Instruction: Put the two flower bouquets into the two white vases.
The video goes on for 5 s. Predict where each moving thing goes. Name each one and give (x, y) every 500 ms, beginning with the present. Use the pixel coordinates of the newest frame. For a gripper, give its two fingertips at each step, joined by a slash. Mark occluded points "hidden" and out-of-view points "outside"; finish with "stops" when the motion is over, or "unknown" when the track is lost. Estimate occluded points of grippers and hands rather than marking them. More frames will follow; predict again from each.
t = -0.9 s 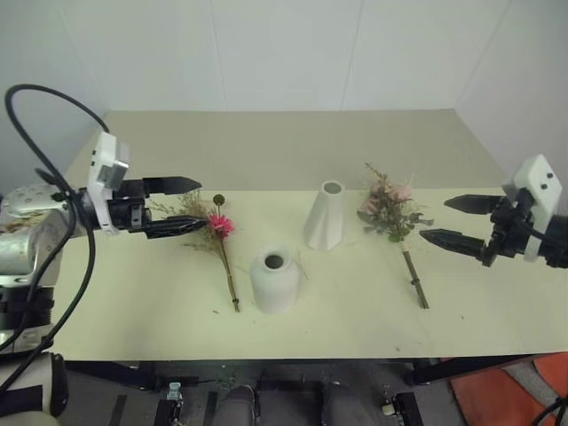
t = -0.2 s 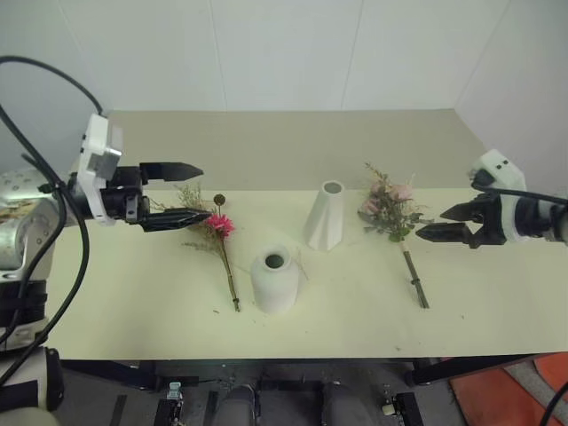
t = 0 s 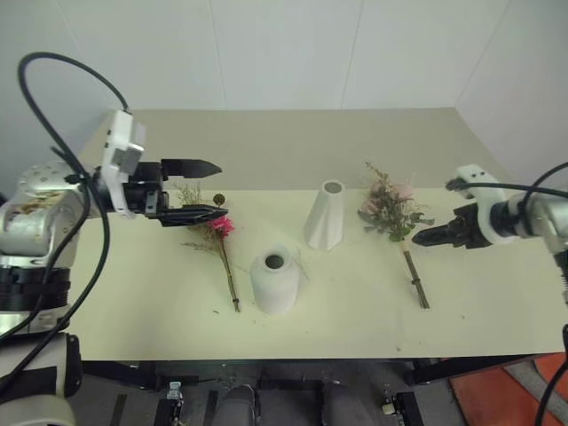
pale pink rose bouquet: (393, 220) (389, 217) (382, 215) (397, 114) (412, 13) (379, 27) (355, 56) (343, 78) (334, 94) (325, 115) (345, 136)
left gripper: (222, 170)/(228, 211) (233, 170)/(239, 210) (226, 175)/(234, 215) (227, 168)/(234, 208) (228, 162)/(234, 201) (225, 167)/(231, 207) (222, 173)/(228, 213) (221, 175)/(227, 215) (220, 175)/(227, 215) (216, 182)/(224, 220) (205, 220)/(218, 248)
right gripper: (423, 234)/(412, 240) (399, 243)/(389, 253) (396, 240)/(390, 246) (387, 151)/(382, 155) (379, 62)/(374, 64) (352, 85)/(346, 89) (335, 121)/(328, 123) (326, 137)/(321, 140) (326, 148)/(317, 153) (341, 161)/(321, 176) (375, 196)/(358, 228)

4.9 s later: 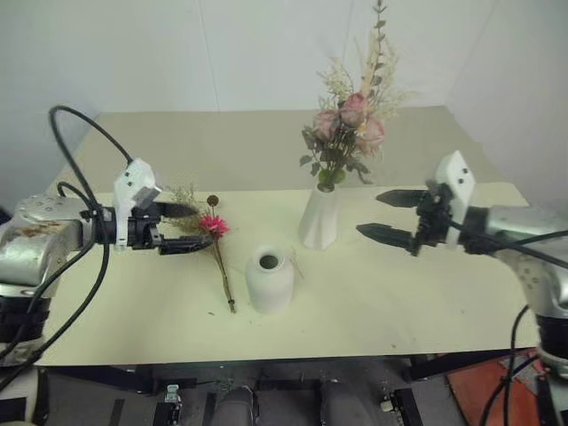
bright pink daisy bouquet: (208, 238) (208, 238) (207, 237) (206, 202) (212, 113) (242, 47) (278, 54) (304, 109) (320, 134) (317, 153) (313, 173)
left gripper: (200, 210)/(213, 241) (225, 258)/(240, 275) (224, 258)/(232, 267) (206, 229)/(211, 233) (210, 160)/(215, 163) (246, 114)/(253, 117) (277, 132)/(284, 136) (290, 188)/(297, 194) (300, 205)/(307, 212) (295, 216)/(303, 229) (289, 226)/(299, 246)
right gripper: (375, 198)/(356, 227) (372, 187)/(366, 231) (369, 190)/(364, 235) (368, 193)/(364, 237) (369, 193)/(365, 236) (378, 194)/(372, 237) (386, 197)/(378, 239) (386, 197)/(379, 239) (385, 196)/(377, 237) (387, 194)/(379, 236) (389, 193)/(380, 235)

